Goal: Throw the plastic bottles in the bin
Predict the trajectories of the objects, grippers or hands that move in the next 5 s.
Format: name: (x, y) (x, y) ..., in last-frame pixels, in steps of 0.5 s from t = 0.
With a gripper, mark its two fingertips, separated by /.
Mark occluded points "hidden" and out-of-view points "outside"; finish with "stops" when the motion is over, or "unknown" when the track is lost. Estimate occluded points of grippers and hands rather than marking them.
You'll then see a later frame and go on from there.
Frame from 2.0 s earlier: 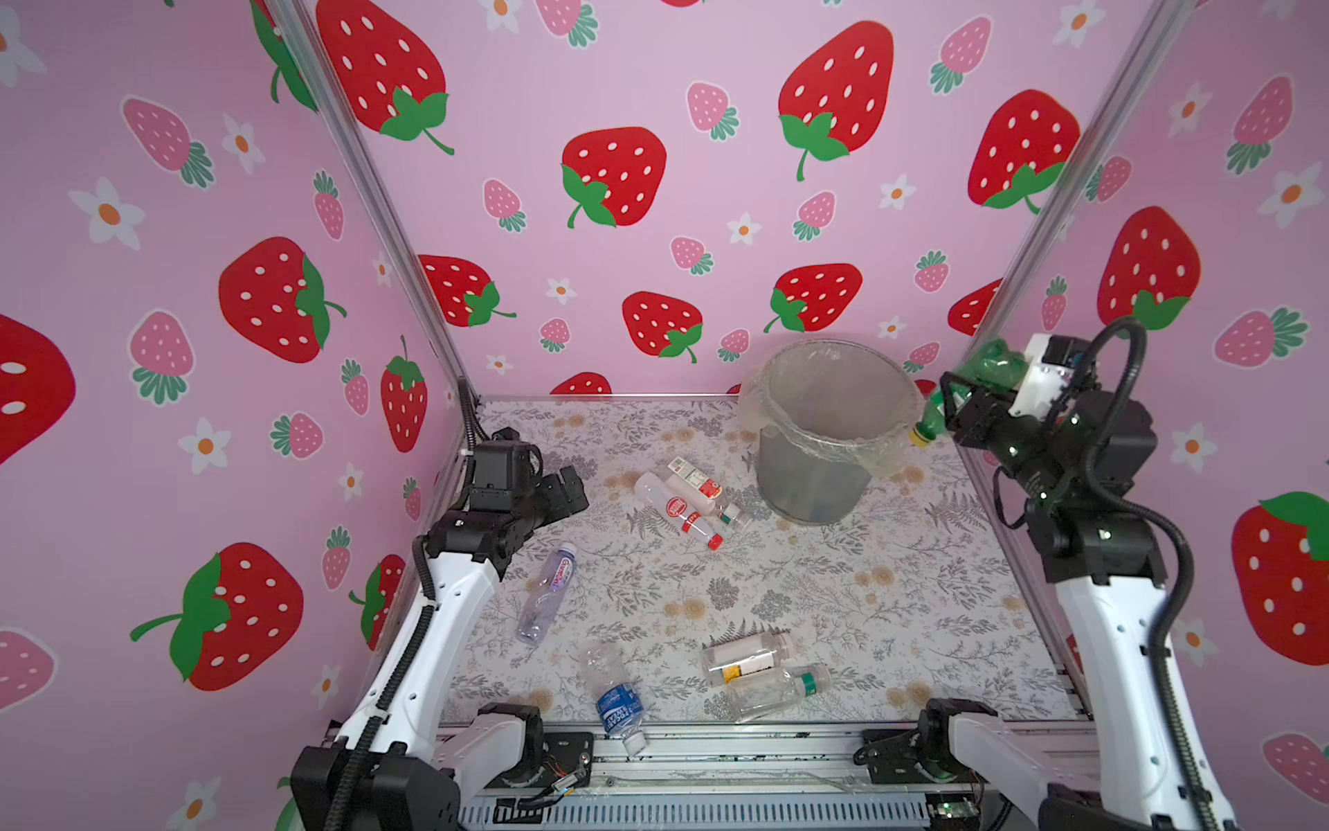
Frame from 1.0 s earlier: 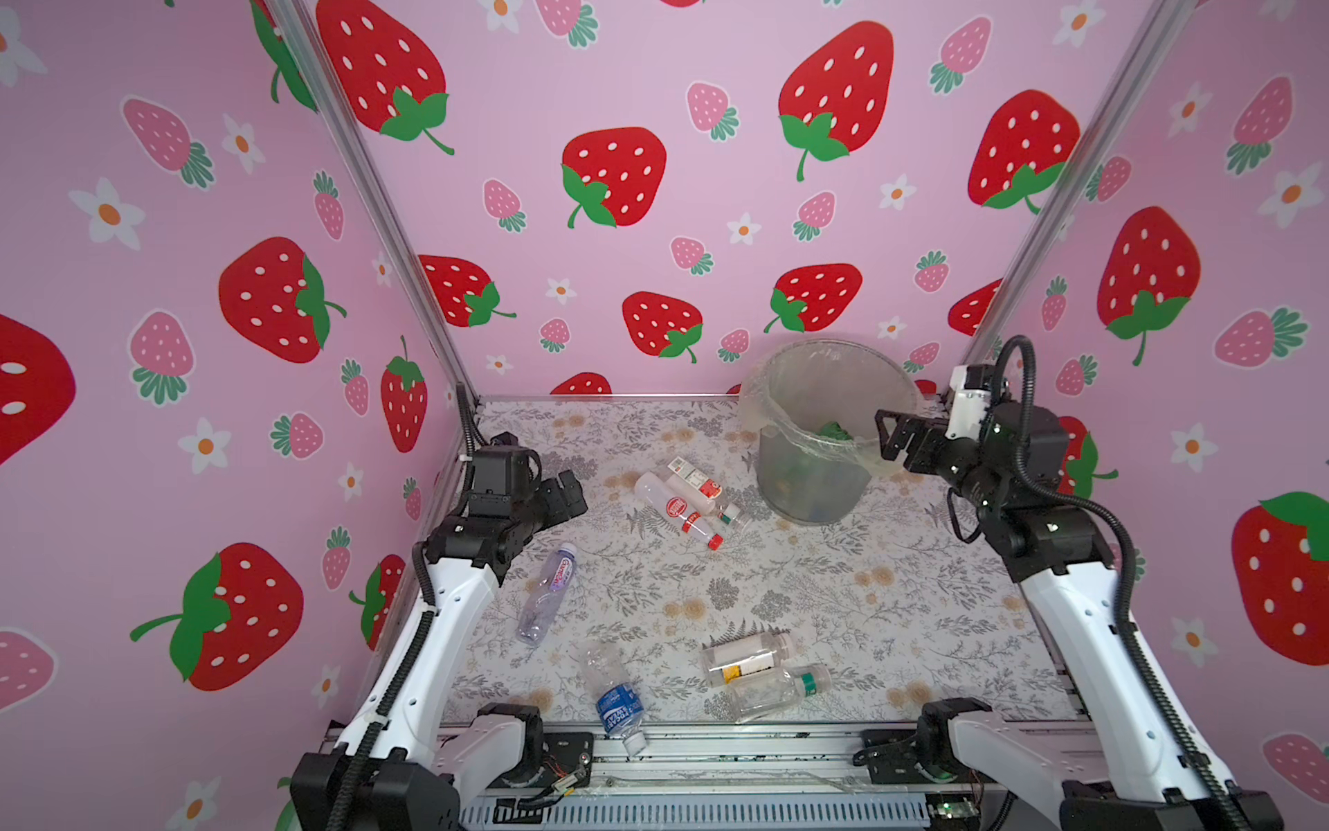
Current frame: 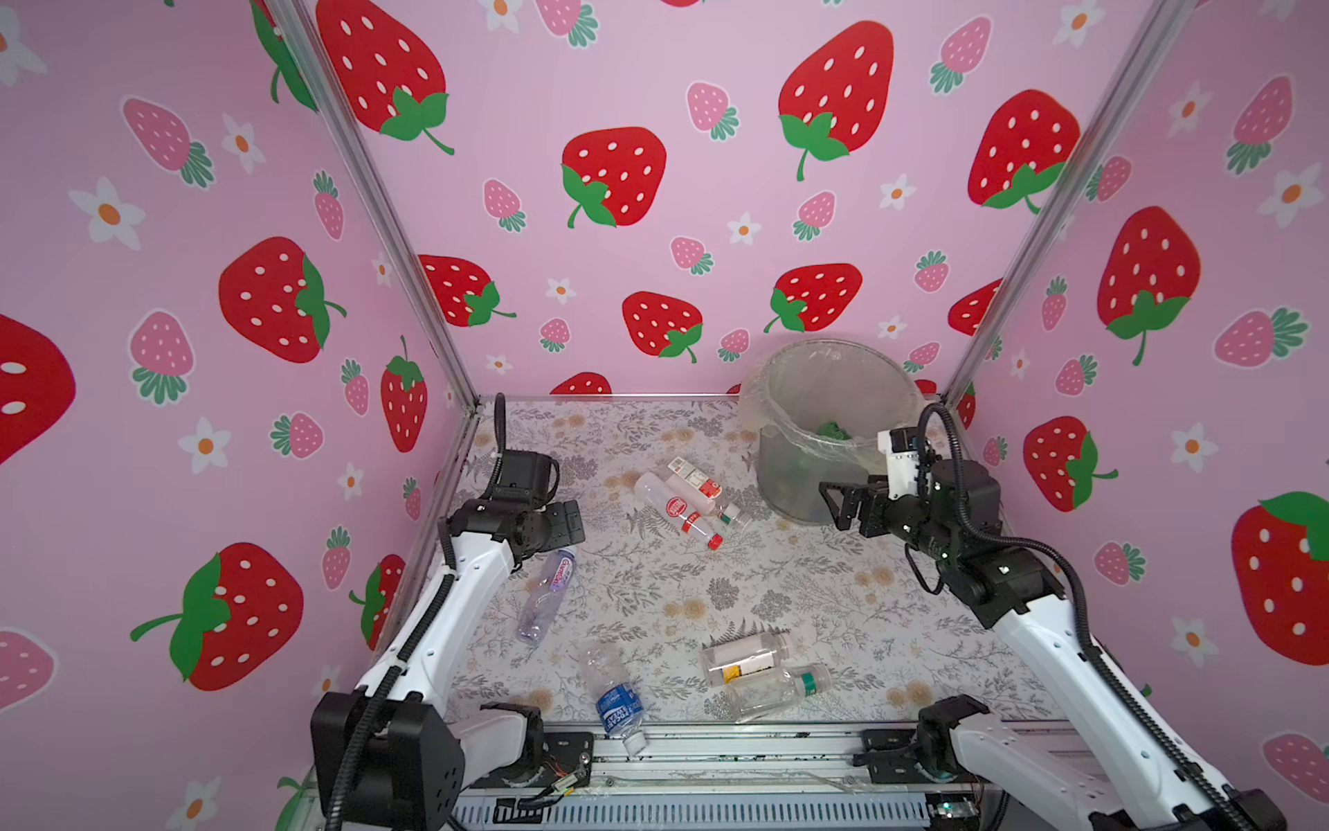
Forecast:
clear bottle with purple label: (546, 594) (545, 599) (543, 604) (542, 609) (545, 597) (548, 586) (559, 561) (590, 515) (631, 494) (656, 462) (706, 405)
robot's left gripper: (518, 539)/(572, 526) (537, 545)/(589, 545) (537, 571)/(585, 578) (539, 581)/(581, 589) (546, 579)/(573, 583) (546, 564)/(570, 567) (554, 537)/(578, 535) (583, 503)/(604, 498) (623, 477)/(642, 477) (641, 443)/(661, 444) (688, 409)/(708, 414)
robot's right gripper: (822, 485)/(866, 481) (826, 489)/(871, 483) (826, 491)/(870, 483) (829, 490)/(873, 482) (832, 489)/(877, 481) (831, 496)/(876, 491) (827, 525)/(871, 528) (832, 540)/(877, 548) stops

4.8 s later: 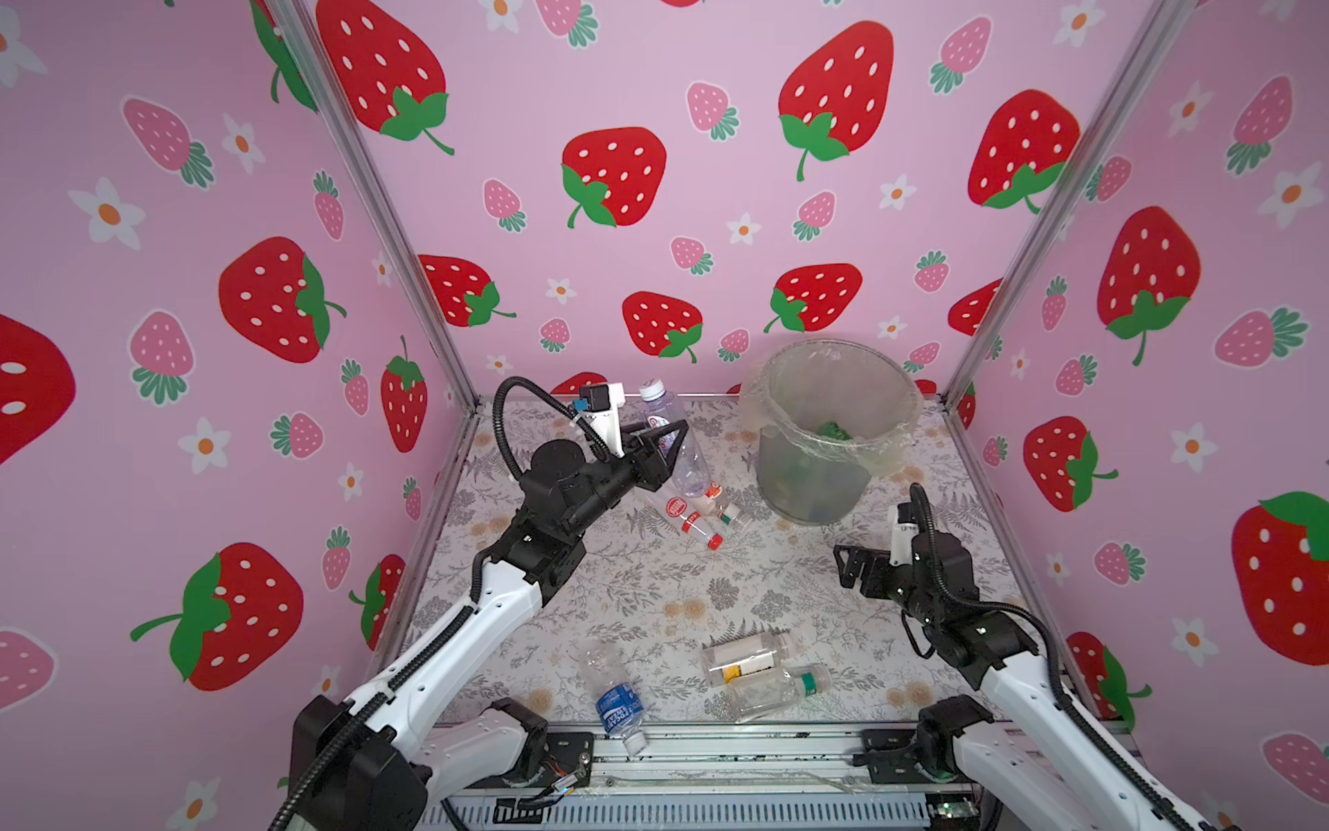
clear bottle with purple label: (675, 438) (752, 355) (828, 403) (812, 413) stops
robot's left gripper: (665, 421)/(684, 425) (727, 344)/(750, 350) (802, 313)/(849, 321) (709, 320)/(768, 328) (588, 421)/(642, 417) (516, 472)/(569, 456) (502, 500)/(552, 479) stops
robot's right gripper: (837, 548)/(883, 556) (840, 546)/(886, 555) (844, 545)/(890, 555) (844, 545)/(890, 555) (820, 551)/(867, 556) (757, 547)/(804, 534) (717, 547)/(758, 524) (699, 541)/(734, 516) (691, 542)/(718, 520) (689, 546)/(712, 526) (689, 544)/(705, 529)

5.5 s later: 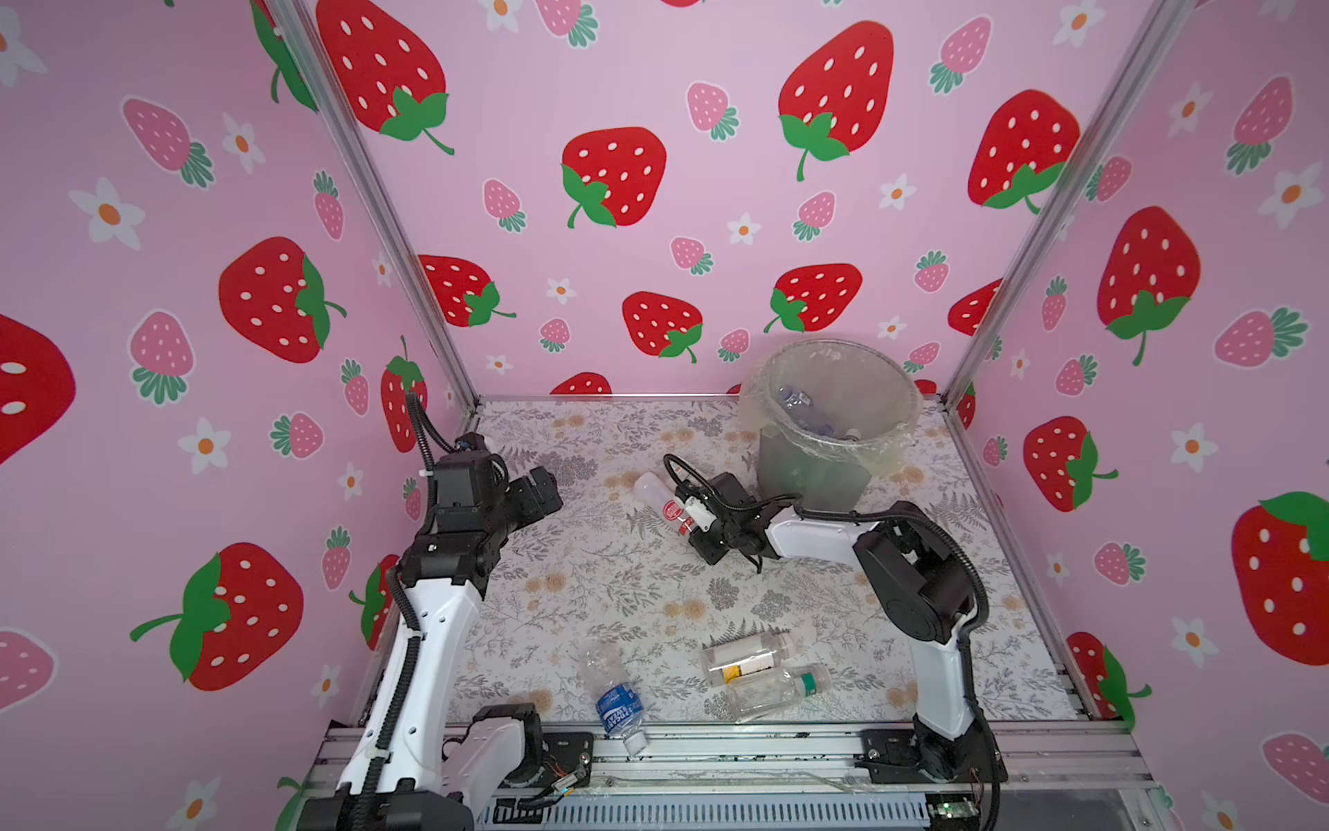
white bottle with red label and cap: (673, 511) (677, 489) (703, 467) (747, 457) (809, 443) (858, 448) (855, 434) (856, 384) (850, 401) (843, 428) (843, 428)
robot's right gripper: (690, 541)/(700, 533) (690, 520)/(701, 511) (718, 508)/(731, 500) (755, 511)/(769, 504) (812, 493)/(828, 489) (853, 500)/(869, 498) (847, 490)/(865, 490) (846, 394)/(876, 399) (842, 402)/(894, 409) (842, 461)/(891, 464) (818, 504)/(862, 500)

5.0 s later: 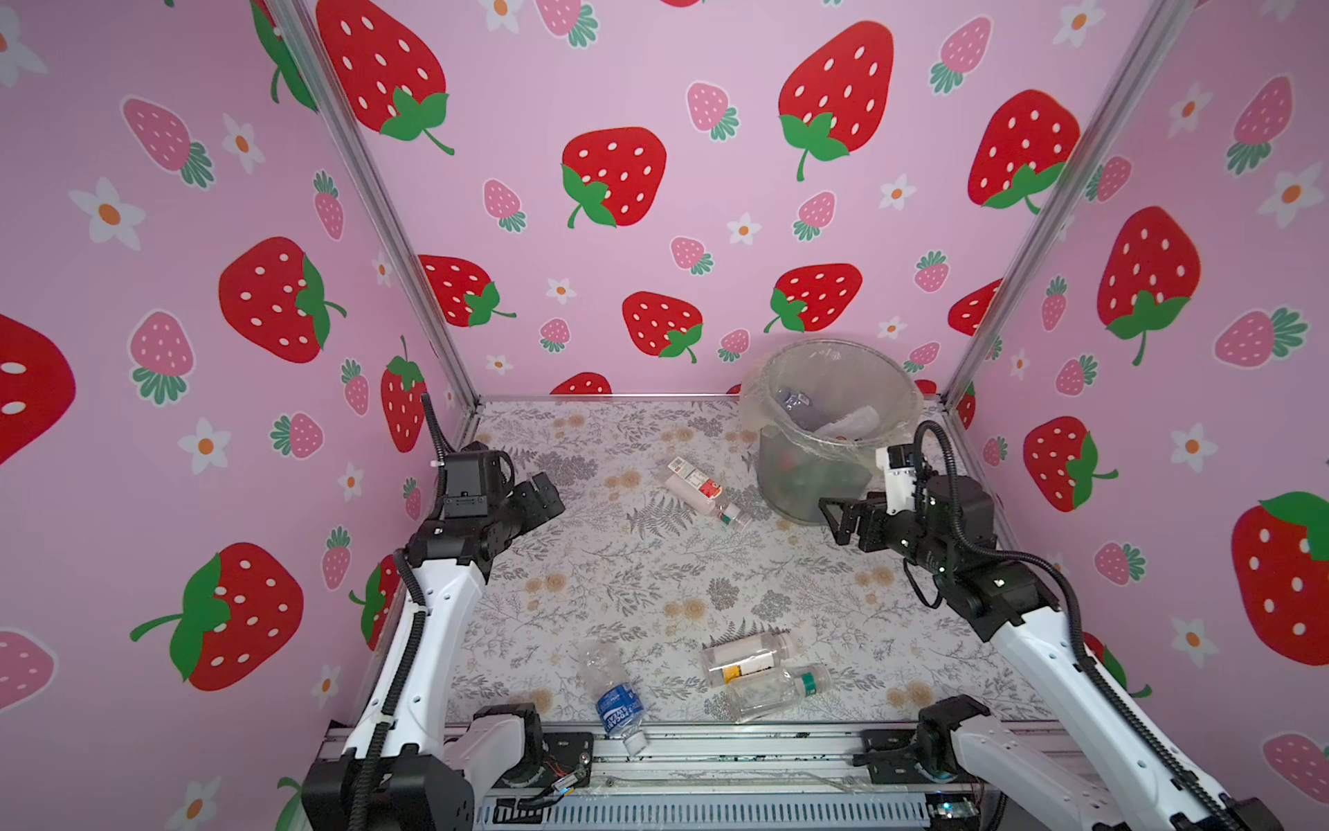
clear bottle with blue label: (615, 700) (615, 700) (615, 700) (615, 700) (615, 700) (613, 700) (636, 673) (668, 640) (738, 580) (808, 521) (844, 490)
robot's right gripper: (821, 501)/(864, 498) (772, 535)/(815, 520) (719, 575)/(761, 552) (641, 635)/(689, 610) (603, 699)/(654, 667) (578, 704)/(628, 671) (599, 686)/(627, 666) (637, 622)/(666, 606) (728, 526)/(759, 518) (792, 490)/(826, 486) (861, 475)/(897, 478)

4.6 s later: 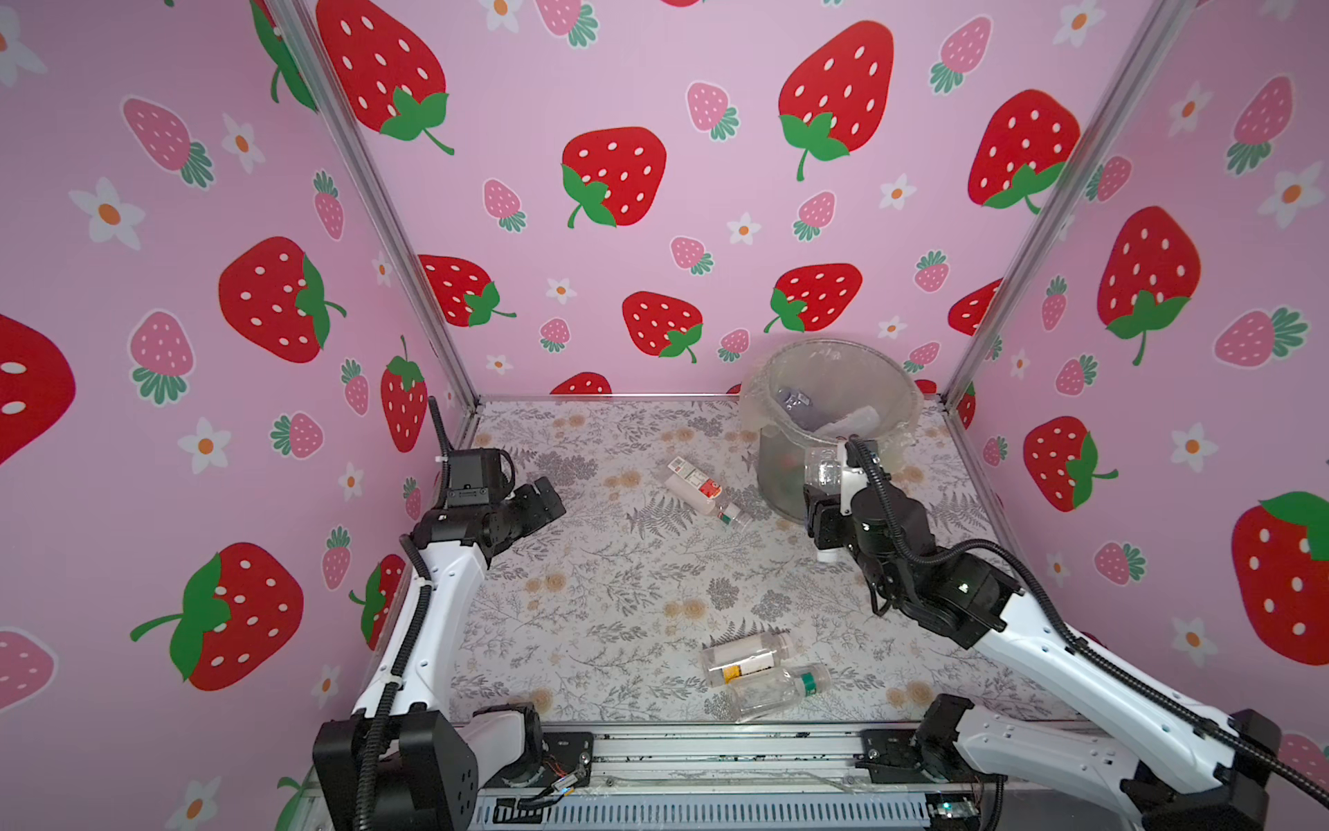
clear bottle with blue label: (827, 505) (851, 485) (875, 465) (880, 364) (842, 401) (827, 415) stops
robot's left gripper: (512, 526)/(558, 499) (518, 525)/(562, 499) (518, 525)/(563, 498) (519, 524)/(563, 497) (519, 523)/(563, 496) (513, 519)/(558, 492) (513, 518)/(558, 491) (556, 509)/(603, 495) (628, 515)/(677, 531) (707, 569)/(752, 607) (727, 599)/(768, 643)
robot's right gripper: (809, 486)/(844, 484) (875, 472)/(911, 477) (873, 463)/(908, 468) (867, 344)/(905, 353) (854, 374)/(907, 388) (850, 456)/(901, 464) (794, 507)/(842, 502) (786, 526)/(831, 522) (799, 538)/(843, 538) (813, 532)/(857, 535) (816, 532)/(860, 534)

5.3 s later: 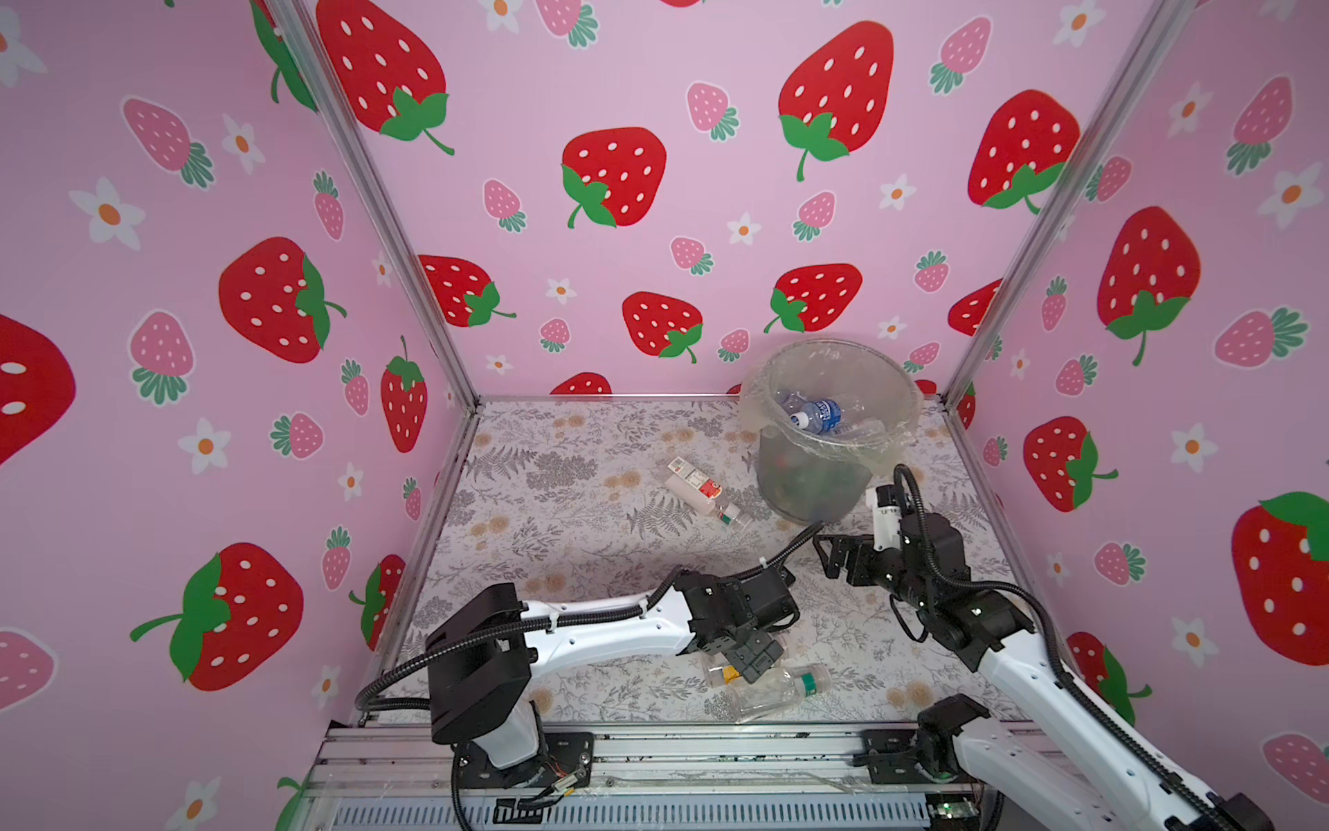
clear bottle with yellow and white label: (748, 656) (746, 662) (743, 660) (734, 650) (721, 635) (713, 631) (709, 630) (707, 628) (716, 597) (734, 548) (751, 498)
robot's left gripper: (726, 610)/(764, 655) (726, 618)/(762, 661) (722, 621)/(758, 663) (714, 621)/(744, 654) (708, 614)/(733, 637) (704, 608)/(727, 626) (698, 606)/(728, 627) (693, 615)/(718, 634) (696, 583)/(724, 598) (723, 515)/(752, 529) (736, 488)/(764, 503)
robot's right gripper: (816, 537)/(860, 540) (819, 539)/(863, 542) (820, 540)/(864, 543) (821, 540)/(865, 543) (822, 539)/(865, 542) (822, 540)/(866, 543) (822, 541)/(866, 544) (824, 540)/(868, 543) (833, 548)/(878, 554) (836, 554)/(880, 563) (836, 556)/(879, 567)

